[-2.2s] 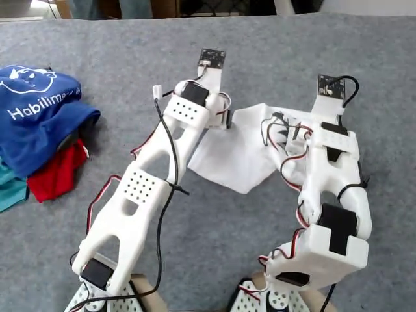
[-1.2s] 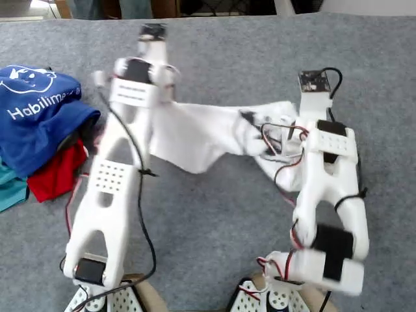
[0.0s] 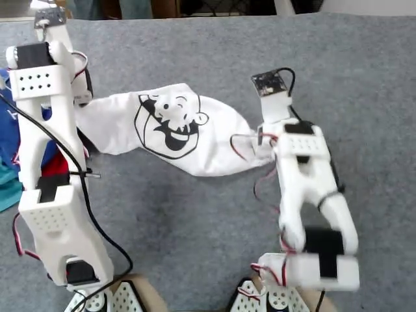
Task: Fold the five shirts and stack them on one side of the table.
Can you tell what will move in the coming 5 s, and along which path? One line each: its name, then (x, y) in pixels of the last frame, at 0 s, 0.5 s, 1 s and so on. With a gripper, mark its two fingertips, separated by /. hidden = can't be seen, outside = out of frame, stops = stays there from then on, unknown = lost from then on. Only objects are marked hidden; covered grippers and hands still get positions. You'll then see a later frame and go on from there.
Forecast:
white printed T-shirt: (176, 129) (177, 131) (178, 155) (179, 174) (182, 178) (182, 178) (182, 178) (183, 178) (185, 179) (181, 182) (172, 183)
left gripper: (82, 107)/(88, 106) (88, 123)/(94, 122) (83, 116)/(90, 115) (86, 120)/(92, 118) (89, 129)/(95, 128) (88, 137)/(93, 136) (82, 143)/(88, 141) (83, 150)/(89, 148) (85, 153)/(91, 151) (73, 161)/(78, 159) (50, 172)/(55, 170)
right gripper: (265, 147)/(272, 157) (261, 146)/(265, 150) (270, 181)/(276, 187) (268, 189)/(277, 200) (242, 154)/(254, 169) (195, 108)/(208, 124) (177, 113)/(189, 126) (188, 117)/(193, 122) (239, 124)/(244, 129) (241, 127)/(249, 136) (204, 119)/(213, 134)

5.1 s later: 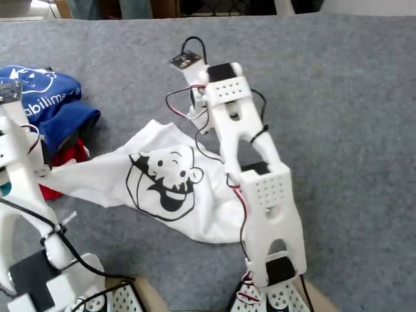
white printed T-shirt: (170, 183) (170, 183) (172, 183) (193, 180) (214, 177) (230, 174) (231, 174) (229, 173) (210, 172) (187, 179) (181, 187)
left gripper: (46, 174)/(51, 172) (55, 179)/(60, 176) (58, 178)/(64, 175) (80, 176)/(97, 178) (101, 174)/(131, 181) (119, 174)/(159, 182) (122, 178)/(164, 173) (129, 172)/(142, 170) (106, 166)/(112, 168) (82, 196)/(88, 198) (86, 229)/(94, 232)
right gripper: (196, 118)/(206, 134) (155, 131)/(167, 142) (174, 126)/(179, 131) (228, 130)/(233, 134) (281, 133)/(287, 137) (326, 136)/(332, 139) (334, 136)/(340, 140) (337, 133)/(344, 137) (336, 136)/(343, 142) (281, 134)/(289, 144) (255, 138)/(263, 145)

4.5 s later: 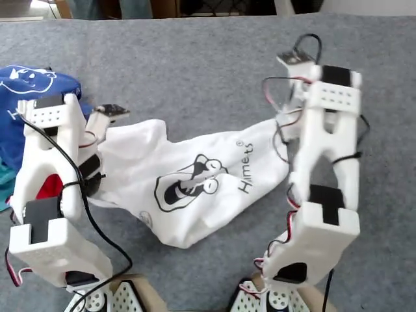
white printed T-shirt: (187, 179) (181, 187) (185, 192) (192, 193) stops
left gripper: (82, 196)/(88, 198) (86, 229)/(94, 232) (69, 227)/(87, 230) (73, 186)/(96, 186) (93, 151)/(112, 151) (97, 144)/(116, 145) (97, 148)/(116, 150) (97, 149)/(116, 150) (98, 146)/(117, 147) (96, 144)/(116, 145) (98, 146)/(119, 148)
right gripper: (281, 134)/(289, 144) (255, 138)/(263, 145) (276, 157)/(282, 160) (302, 149)/(308, 155) (302, 130)/(309, 136) (297, 129)/(304, 135) (296, 129)/(303, 135) stops

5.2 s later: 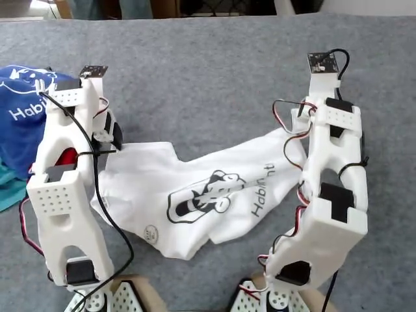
left gripper: (100, 149)/(121, 151) (110, 147)/(121, 150) (97, 128)/(105, 126) (92, 127)/(99, 124) (95, 130)/(101, 128) (99, 133)/(105, 130) (102, 135)/(109, 132) stops
right gripper: (294, 132)/(301, 138) (294, 132)/(301, 138) (296, 129)/(304, 135) (279, 138)/(287, 148) (287, 144)/(295, 152) (303, 148)/(309, 154) (311, 160)/(317, 164) (297, 195)/(303, 198) (304, 190)/(311, 196) (301, 183)/(310, 189) (291, 180)/(303, 183)

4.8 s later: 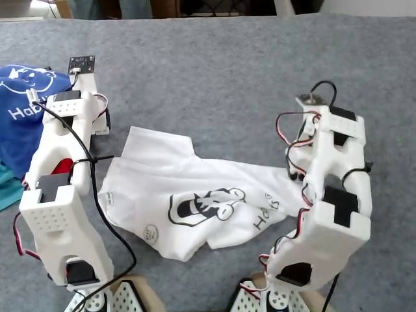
left gripper: (102, 135)/(109, 132) (102, 135)/(109, 132) (102, 135)/(109, 132) (102, 135)/(109, 132) (102, 135)/(109, 132) (102, 135)/(109, 132) (110, 128)/(125, 127) (109, 125)/(128, 124) (114, 131)/(134, 131) (118, 135)/(137, 136) (117, 133)/(136, 134)
right gripper: (291, 177)/(302, 180) (292, 184)/(304, 188) (300, 166)/(310, 174) (296, 171)/(306, 177) (292, 175)/(303, 180) (292, 174)/(298, 177) (293, 161)/(298, 165) stops

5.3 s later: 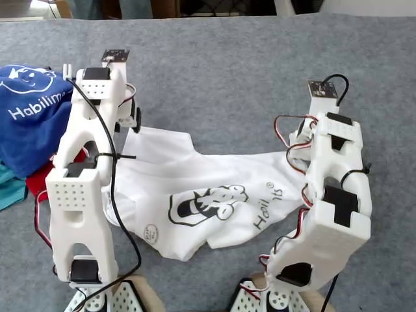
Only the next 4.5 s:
white printed T-shirt: (200, 192) (200, 192) (200, 192) (200, 192) (200, 183) (200, 175) (204, 114) (205, 133) (208, 161) (198, 142)
left gripper: (118, 132)/(137, 133) (116, 131)/(136, 132) (118, 131)/(136, 132) (121, 132)/(138, 133) (118, 116)/(130, 115) (114, 100)/(122, 98) (58, 52)/(67, 53) outside outside outside
right gripper: (293, 159)/(298, 162) (293, 159)/(298, 162) (293, 159)/(298, 162) (293, 159)/(298, 162) (296, 146)/(301, 149) (298, 133)/(304, 136) (353, 41)/(366, 42) (413, 23)/(415, 26) (413, 55)/(415, 57) (412, 38)/(415, 40)

